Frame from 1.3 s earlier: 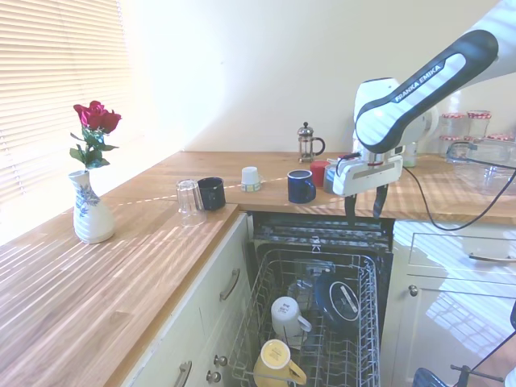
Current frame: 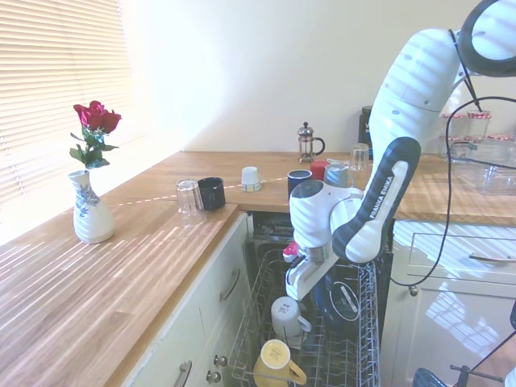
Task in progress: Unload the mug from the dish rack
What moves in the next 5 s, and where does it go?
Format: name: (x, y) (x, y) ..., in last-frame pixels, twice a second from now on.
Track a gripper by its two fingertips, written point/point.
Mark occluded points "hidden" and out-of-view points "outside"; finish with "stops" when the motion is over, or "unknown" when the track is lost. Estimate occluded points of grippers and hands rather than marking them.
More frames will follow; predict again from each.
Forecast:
white mug: (289, 318) (289, 318) (289, 318) (289, 318) (289, 318) (288, 317) (286, 314) (285, 312) (280, 310) (274, 308) (272, 300)
gripper: (328, 290)/(311, 309) (315, 299)/(299, 320) (311, 304)/(296, 324) (308, 313)/(293, 334) (306, 318)/(291, 337) (306, 322)/(291, 341) (303, 326)/(291, 339) (299, 323)/(295, 327) (297, 323)/(295, 324) (294, 306)/(292, 307) (288, 312)/(287, 313)

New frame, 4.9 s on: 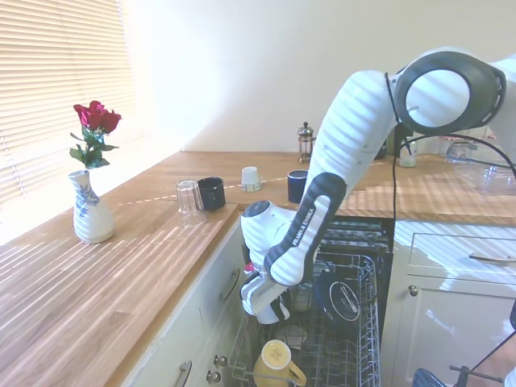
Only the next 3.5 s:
white mug: (269, 306) (285, 273) (318, 226) (347, 190) (352, 183) (345, 185) (340, 184) (340, 182)
gripper: (285, 314)/(284, 315) (302, 286)/(300, 287) (334, 232)/(332, 233) (368, 205)/(366, 205) (367, 197)/(366, 198) (359, 199)/(358, 199) (356, 198)/(355, 198) (355, 195)/(351, 197)

